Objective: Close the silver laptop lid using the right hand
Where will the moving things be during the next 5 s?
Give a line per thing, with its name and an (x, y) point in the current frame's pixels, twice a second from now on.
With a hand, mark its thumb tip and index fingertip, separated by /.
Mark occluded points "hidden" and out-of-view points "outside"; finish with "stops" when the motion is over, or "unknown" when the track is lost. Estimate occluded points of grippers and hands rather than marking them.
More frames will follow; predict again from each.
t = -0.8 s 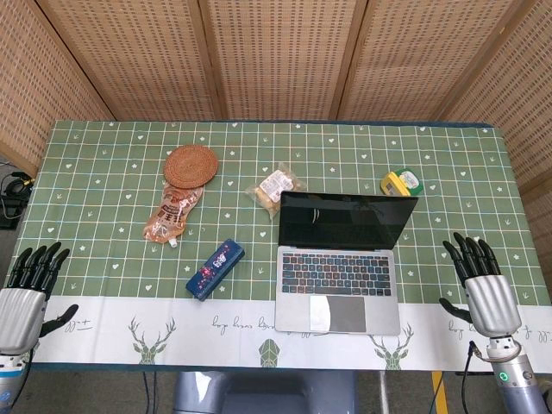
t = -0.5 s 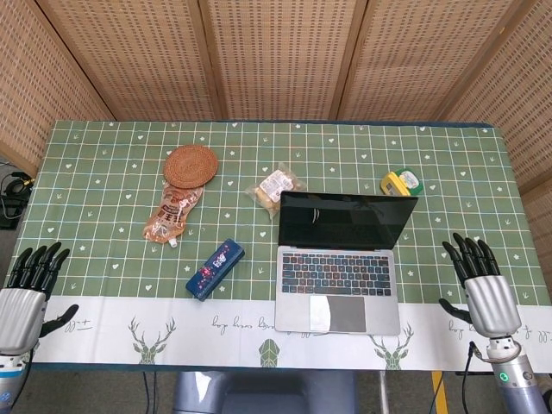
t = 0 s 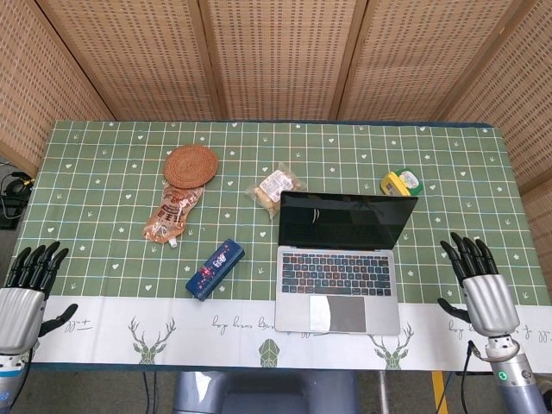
silver laptop: (341, 263) (341, 263) (341, 263) (341, 263) (341, 264) (340, 267) (339, 273) (338, 281) (338, 289) stops
left robot hand: (77, 305)/(67, 249) (77, 303)/(67, 247) (79, 303)/(72, 247) (80, 303)/(74, 246) (81, 303)/(76, 246) (82, 304)/(78, 248) (83, 306)/(81, 250) (85, 308)/(83, 252) (87, 310)/(86, 254) stops
right robot hand: (438, 299)/(442, 241) (428, 251)/(420, 210) (404, 223)/(389, 191) (382, 208)/(363, 180) (368, 206)/(354, 187) (363, 213)/(353, 199) (360, 222)/(350, 210) (359, 235)/(350, 224) (362, 258)/(354, 248) (362, 278)/(355, 269) (359, 291)/(353, 283)

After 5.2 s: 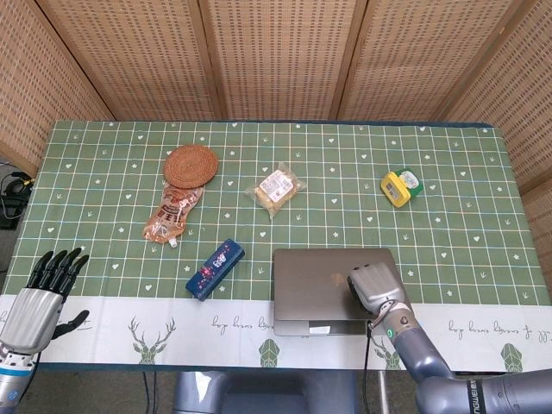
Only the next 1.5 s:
right robot hand: (359, 295)/(353, 288) (362, 302)/(355, 295) (359, 302)/(353, 295) (362, 294)/(346, 246)

